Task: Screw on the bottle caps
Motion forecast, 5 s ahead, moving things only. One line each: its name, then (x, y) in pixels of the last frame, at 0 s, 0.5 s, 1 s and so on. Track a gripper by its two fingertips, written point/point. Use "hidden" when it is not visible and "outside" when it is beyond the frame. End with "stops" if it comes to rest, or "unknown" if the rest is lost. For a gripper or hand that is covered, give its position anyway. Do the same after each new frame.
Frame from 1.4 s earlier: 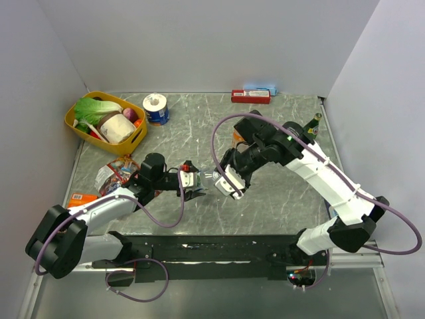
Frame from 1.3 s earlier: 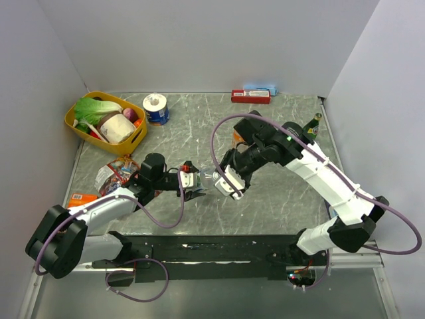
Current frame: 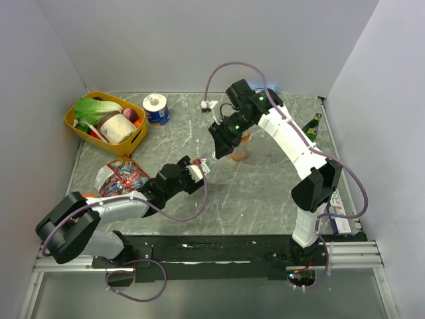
clear plastic water bottle: (204, 167) (202, 174) (199, 181) (199, 181) (200, 180) (198, 163) (200, 159) (199, 171) (198, 179) (198, 176) (197, 173)
robot's left gripper: (191, 163)/(201, 177) (195, 172)/(200, 188) (200, 180)/(200, 198) (200, 180)/(200, 198) (201, 179)/(201, 196) (192, 158)/(201, 172) (189, 158)/(199, 170) (197, 177)/(201, 192) (201, 181)/(201, 198) (203, 180)/(202, 196) (202, 175)/(204, 191)
robot's right gripper: (217, 157)/(220, 152) (231, 160)/(231, 142) (223, 180)/(214, 162) (221, 183)/(212, 171) (219, 180)/(215, 174) (208, 152)/(208, 146) (209, 144)/(216, 138) (222, 175)/(217, 153) (219, 181)/(209, 165) (217, 181)/(210, 171) (214, 171)/(211, 165)

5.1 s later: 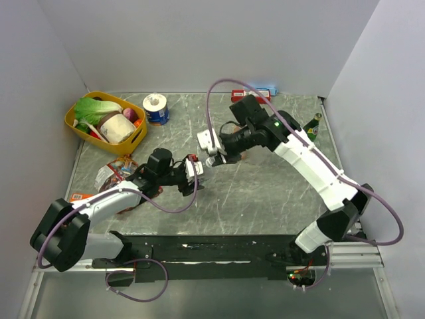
clear plastic water bottle: (197, 172) (199, 162) (201, 157) (204, 154) (198, 149) (186, 145) (196, 149) (197, 150) (207, 160) (214, 164) (214, 166)
robot's left gripper: (201, 171)/(204, 187) (191, 160)/(201, 172) (186, 154)/(197, 166) (187, 152)/(198, 163) (183, 140)/(193, 152) (182, 144)/(193, 158) (201, 155)/(207, 170) (201, 156)/(207, 170) (183, 166)/(196, 182) (173, 167)/(188, 181) (172, 166)/(187, 181)
robot's right gripper: (212, 165)/(209, 158) (207, 149)/(210, 145) (210, 143)/(215, 141) (212, 140)/(216, 139) (218, 137)/(221, 136) (227, 141)/(233, 126) (197, 143)/(202, 121) (192, 137)/(193, 130) (210, 154)/(212, 146) stops

